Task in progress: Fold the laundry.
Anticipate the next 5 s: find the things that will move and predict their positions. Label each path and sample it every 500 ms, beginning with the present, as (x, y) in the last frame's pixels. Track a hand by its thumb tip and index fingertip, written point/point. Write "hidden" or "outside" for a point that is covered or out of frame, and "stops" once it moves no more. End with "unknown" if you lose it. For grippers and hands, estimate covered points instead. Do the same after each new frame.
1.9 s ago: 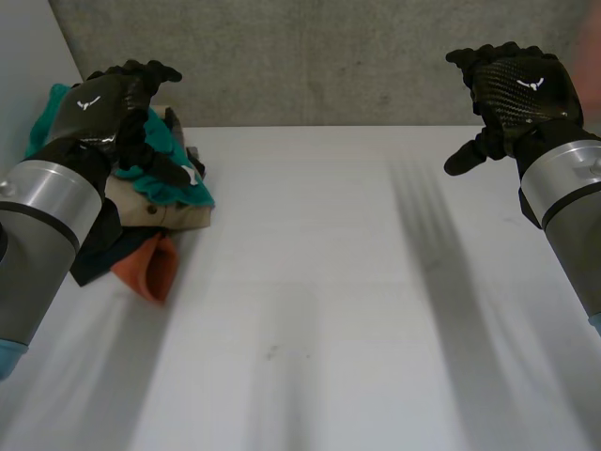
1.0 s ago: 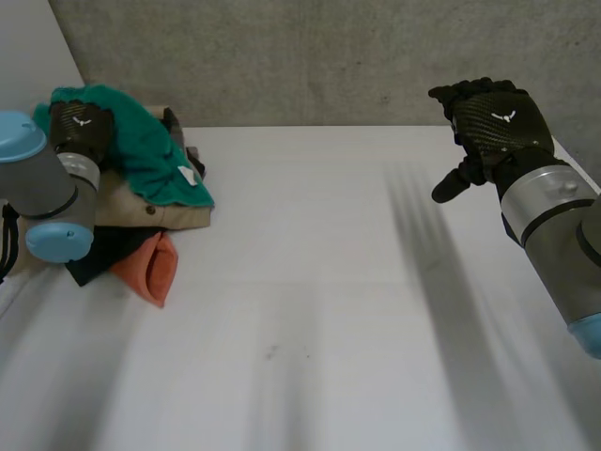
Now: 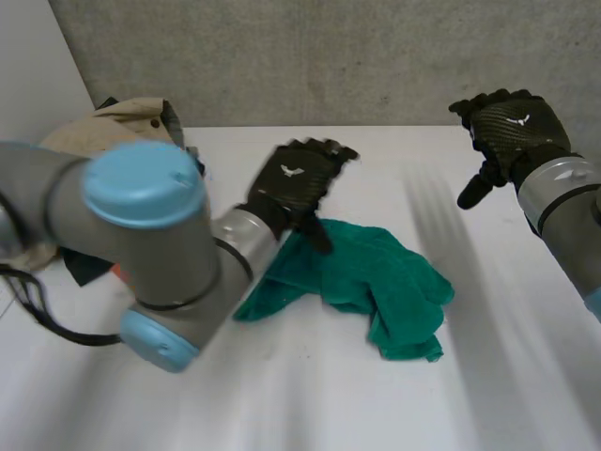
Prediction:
green towel: (352, 280) (352, 280) (366, 278) (379, 276) (387, 273) (369, 262) (353, 252) (392, 277) (379, 245) (368, 227) (377, 208)
left robot hand: (328, 249)/(355, 155) (269, 307)/(290, 236) (267, 277)/(283, 224) (265, 248)/(276, 212) (262, 220)/(269, 198) (252, 198)/(259, 176) (226, 174)/(235, 152) (213, 199)/(223, 182) (227, 221)/(239, 199) (232, 236)/(245, 209) (198, 190)/(212, 162)
right robot hand: (462, 204)/(452, 108) (445, 344)/(414, 255) (462, 308)/(435, 222) (479, 273)/(456, 190) (491, 260)/(472, 185) (494, 307)/(479, 257) (549, 233)/(529, 209) (557, 228)/(533, 211) (514, 237)/(493, 217) (491, 253)/(474, 229) (548, 216)/(541, 180)

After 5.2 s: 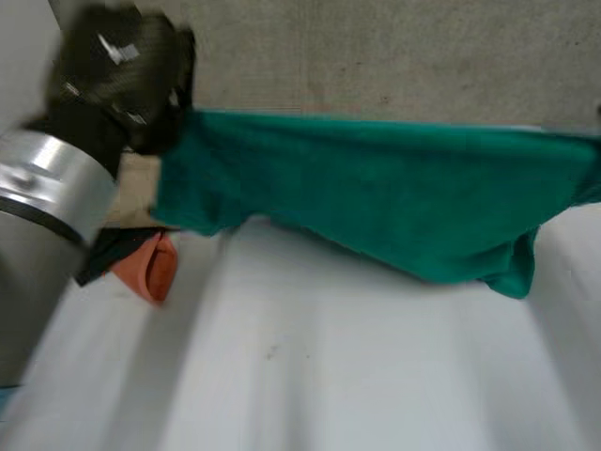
green towel: (390, 188) (387, 297) (387, 301) (386, 299) (395, 278) (380, 183) (377, 78) (364, 203) (377, 283) (382, 251) (377, 252)
left robot hand: (169, 141)/(184, 113) (230, 228)/(254, 190) (231, 324)/(254, 246) (250, 352)/(267, 310) (224, 267)/(235, 235) (182, 188)/(201, 158) outside (215, 248)/(232, 218) (191, 369)/(219, 332) (238, 242)/(250, 214) (256, 200)/(271, 161)
right robot hand: (599, 164)/(599, 117) (558, 226)/(539, 214) (539, 239)/(521, 224) (540, 257)/(519, 237) (580, 223)/(562, 200) (599, 174)/(598, 136) outside (535, 222)/(516, 202) (587, 312)/(566, 292) (529, 227)/(512, 202) (527, 224)/(504, 162)

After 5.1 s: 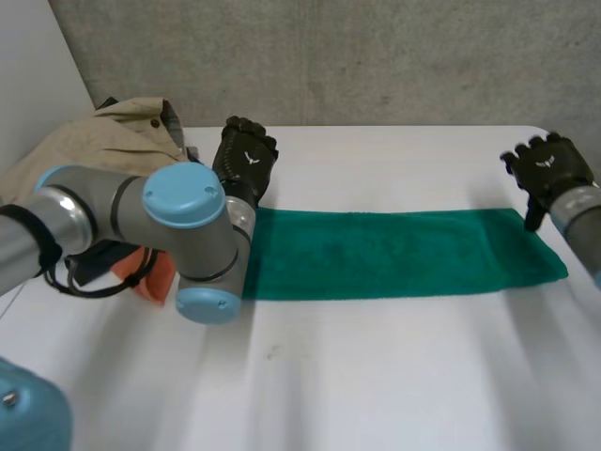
green towel: (376, 254) (376, 251) (425, 259) (378, 259) (383, 260) (381, 261) (347, 262) (346, 267) (345, 267) (347, 266) (402, 236)
left robot hand: (258, 195)/(275, 153) (246, 252)/(263, 187) (229, 243)/(251, 157) (252, 252)/(277, 169) (330, 277)/(362, 214) (292, 301)/(318, 239) (272, 270)/(295, 194) (314, 265)/(333, 187) (305, 297)/(335, 217) (314, 276)/(356, 188) (327, 273)/(374, 181)
right robot hand: (530, 227)/(504, 157) (559, 269)/(539, 242) (538, 218)/(522, 192) (347, 285)/(318, 245) (483, 301)/(443, 235) (457, 284)/(434, 253) (351, 269)/(328, 218) (402, 254)/(381, 178) (393, 297)/(371, 229) (385, 308)/(374, 248) (441, 255)/(436, 222)

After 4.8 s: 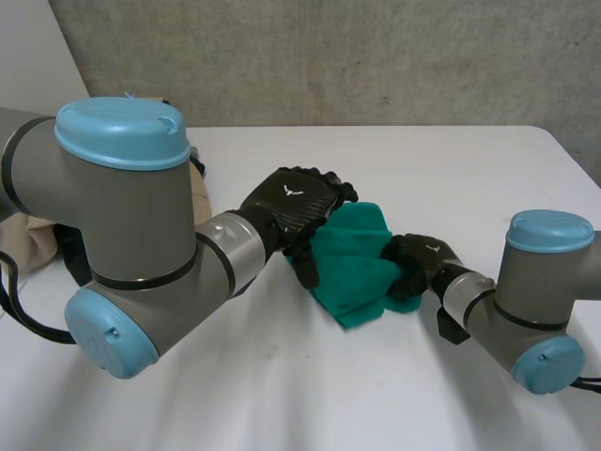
green towel: (350, 265) (479, 192) (552, 189) (560, 195) stops
khaki shorts: (105, 177) (105, 177) (105, 177) (105, 177) (144, 186) (242, 210) (317, 246) (343, 280) (348, 280) (360, 279) (373, 278)
left robot hand: (311, 285)/(354, 197) (352, 256)/(405, 157) (376, 261)/(435, 158) (298, 216)/(334, 118) (212, 165)/(219, 84) (305, 214)/(326, 155) (327, 265)/(355, 195) (283, 341)/(310, 244) (292, 377)/(313, 302) (280, 299)/(296, 246) (267, 220)/(279, 190)
right robot hand: (394, 291)/(385, 256) (512, 201)/(513, 172) (589, 205)/(593, 171) (569, 207)/(563, 146) (524, 204)/(502, 114) (519, 232)/(495, 140) (512, 257)/(480, 167) (493, 302)/(453, 226) (476, 329)/(441, 276) (482, 281)/(450, 242) (487, 233)/(458, 207)

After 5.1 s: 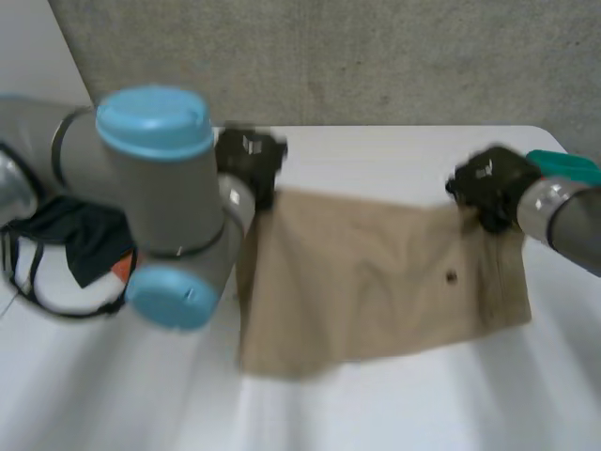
khaki shorts: (376, 278) (360, 147) (344, 224) (353, 316) (367, 280) (360, 266) (355, 274) (349, 281) (346, 287) stops
left robot hand: (265, 205)/(276, 179) outside (248, 291)/(267, 259) (232, 405)/(254, 371) (277, 227)/(295, 192) (283, 188)/(304, 130) (268, 195)/(286, 121) (252, 202)/(268, 112) (262, 243)/(276, 150) (311, 335)/(321, 258) (304, 244)/(335, 144)
right robot hand: (488, 224)/(460, 200) (465, 128)/(446, 99) (437, 275)/(416, 252) (507, 360)/(475, 336) (481, 267)/(454, 233) (447, 220)/(427, 162) (393, 230)/(369, 185) (339, 240)/(311, 209) (335, 263)/(304, 228) (407, 306)/(374, 240) (410, 301)/(363, 222)

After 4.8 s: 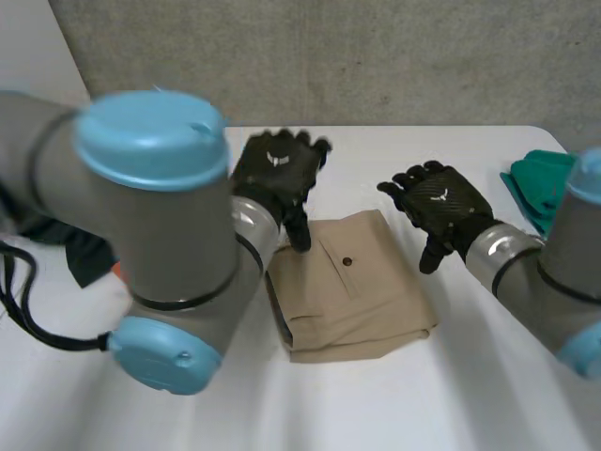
khaki shorts: (347, 289) (347, 289) (333, 280) (449, 134) (538, 137) (566, 179) stops
dark navy shorts: (108, 188) (108, 188) (108, 188) (108, 188) (108, 188) (108, 188) (108, 188) (109, 188) (113, 186) (329, 233) (383, 280)
left robot hand: (302, 247)/(325, 146) (307, 241)/(351, 141) (312, 249)/(357, 150) (333, 240)/(385, 130) (351, 252)/(409, 141) (367, 269)/(429, 157) (329, 235)/(386, 119) (130, 121)/(137, 37) (109, 155)/(116, 127) (366, 225)/(385, 174) (300, 244)/(341, 134)
right robot hand: (425, 269)/(380, 187) (388, 349)/(337, 273) (376, 303)/(342, 254) (493, 144)/(473, 99) (577, 151)/(569, 107) outside outside (530, 162)/(508, 59) (464, 276)/(425, 191) (499, 245)/(470, 153) (496, 248)/(460, 155)

